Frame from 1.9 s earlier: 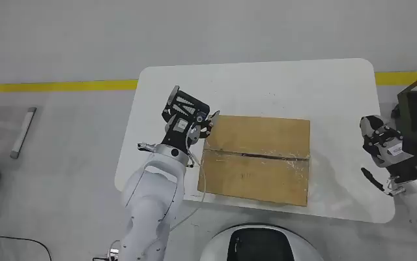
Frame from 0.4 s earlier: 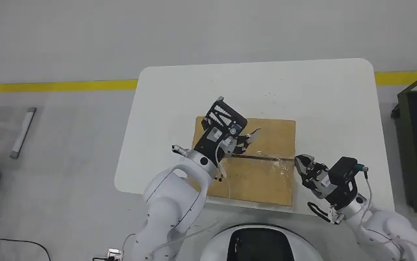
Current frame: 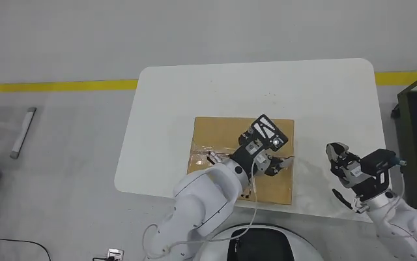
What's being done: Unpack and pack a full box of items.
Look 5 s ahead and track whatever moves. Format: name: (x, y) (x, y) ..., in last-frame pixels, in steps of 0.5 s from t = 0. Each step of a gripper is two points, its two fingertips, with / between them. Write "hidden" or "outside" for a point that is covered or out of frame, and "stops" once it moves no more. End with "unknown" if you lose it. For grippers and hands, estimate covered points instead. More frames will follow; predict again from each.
robot's left gripper: (256, 120)/(295, 162) (265, 137)/(295, 170) (268, 142)/(290, 168) (273, 143)/(292, 165) (275, 147)/(286, 160) (276, 152)/(276, 152) (262, 133)/(262, 133) (250, 125)/(250, 125) (216, 108)/(217, 108) (185, 101)/(185, 101) (153, 95)/(153, 96)
robot's right gripper: (326, 145)/(327, 145) (346, 148)/(346, 148) (345, 150)/(345, 150) (346, 150)/(346, 150) (346, 151)/(346, 150) (344, 147)/(344, 146) (337, 132)/(338, 131) (292, 133)/(292, 133) (283, 140)/(283, 140) (284, 140)/(284, 140) (285, 136)/(286, 136)

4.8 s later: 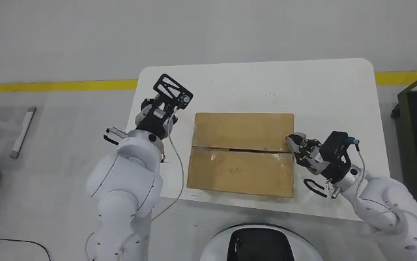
brown cardboard box: (242, 154) (242, 154) (242, 154) (241, 154) (241, 153) (241, 153) (241, 153) (241, 153) (243, 143) (250, 143) (254, 140)
robot's left gripper: (168, 96)/(169, 96) (142, 97)/(142, 97) (118, 101)/(118, 102) (106, 105)/(109, 106) (54, 106)/(114, 121) (143, 86)/(187, 119) (246, 111)/(263, 158) (243, 112)/(250, 155) (246, 101)/(249, 138) (267, 118)/(267, 118) (275, 103)/(274, 119)
robot's right gripper: (285, 137)/(285, 137) (284, 137)/(284, 137) (284, 139)/(285, 138) (285, 139)/(286, 138) (290, 136)/(290, 135) (320, 124)/(320, 124) (337, 130)/(337, 130) (338, 133)/(338, 133) (338, 132)/(338, 132) (341, 131)/(341, 131) (334, 135)/(335, 135)

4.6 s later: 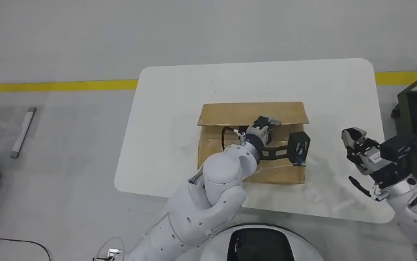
brown cardboard box: (252, 143) (254, 139) (256, 135) (258, 132) (258, 132) (259, 132) (258, 133) (257, 133) (257, 129) (256, 124) (256, 122)
robot's left gripper: (273, 119)/(273, 119) (276, 93)/(274, 120) (271, 43)/(265, 90) (269, 50)/(262, 93) (253, 40)/(263, 86) (202, 76)/(238, 114) (190, 81)/(227, 115) (188, 80)/(224, 115) (191, 80)/(227, 115) (189, 75)/(225, 111) (213, 74)/(236, 116)
robot's right gripper: (342, 130)/(343, 130) (334, 135)/(335, 135) (341, 132)/(341, 132) (339, 134)/(340, 134) (349, 122)/(349, 122) (315, 155)/(321, 134) (302, 167)/(317, 135) (293, 176)/(305, 143) (290, 174)/(294, 158) (298, 157)/(298, 157) (308, 151)/(309, 150)

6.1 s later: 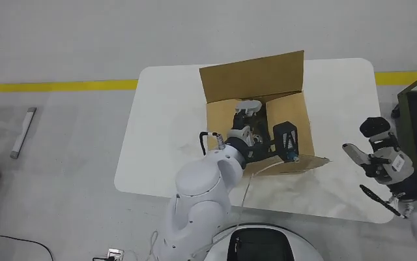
brown cardboard box: (258, 122) (258, 125) (259, 131) (259, 134) (259, 134) (259, 134) (258, 134) stops
robot's left gripper: (250, 98)/(259, 146) (259, 115)/(266, 164) (246, 109)/(257, 158) (244, 109)/(260, 155) (236, 112)/(256, 152) (234, 120)/(243, 141) (229, 119)/(233, 128) (174, 85)/(198, 123) (162, 99)/(185, 133) (170, 76)/(208, 111) (253, 98)/(301, 125)
robot's right gripper: (343, 149)/(370, 119) (328, 154)/(344, 133) (309, 168)/(309, 167) (308, 179)/(308, 179) (339, 147)/(339, 147) (317, 136)/(317, 136) (293, 139)/(294, 139) (293, 138)/(294, 138) (293, 140)/(293, 140) (332, 117)/(332, 117) (350, 127)/(350, 127)

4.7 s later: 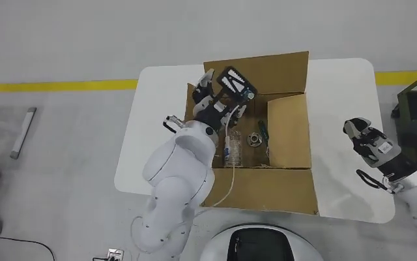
brown cardboard box: (255, 134) (255, 134) (255, 134) (255, 134) (257, 134) (267, 131) (272, 130) stops
robot's left gripper: (204, 71)/(245, 110) (261, 114)/(310, 131) (259, 121)/(305, 130) (257, 134)/(296, 132) (268, 139)/(305, 135) (295, 119)/(340, 118) (342, 119)/(401, 137) (330, 128)/(384, 146) (320, 129)/(373, 145) (329, 133)/(383, 154) (327, 132)/(379, 152)
robot's right gripper: (344, 122)/(344, 121) (352, 131)/(352, 131) (341, 139)/(341, 139) (332, 146)/(332, 146) (336, 140)/(343, 137) (362, 133)/(384, 127) (416, 119)/outside (393, 121)/(398, 121) (368, 129)/(374, 129) (377, 123)/(382, 122) (364, 130)/(368, 130)

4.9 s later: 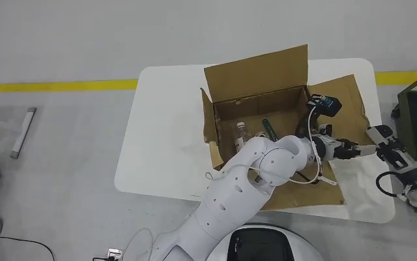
robot's left gripper: (328, 132)/(380, 152) (309, 125)/(358, 145) (244, 110)/(288, 129) (210, 115)/(253, 128) (204, 122)/(245, 131) (252, 112)/(296, 134) (246, 128)/(286, 147) (231, 127)/(270, 141) (226, 134)/(263, 146) (222, 136)/(259, 147) (228, 138)/(249, 145)
robot's right gripper: (367, 129)/(371, 128) (370, 131)/(370, 131) (374, 144)/(375, 144) (368, 151)/(368, 151) (368, 151)/(368, 151) (364, 150)/(364, 150) (365, 150)/(365, 150) (366, 150)/(366, 150) stops

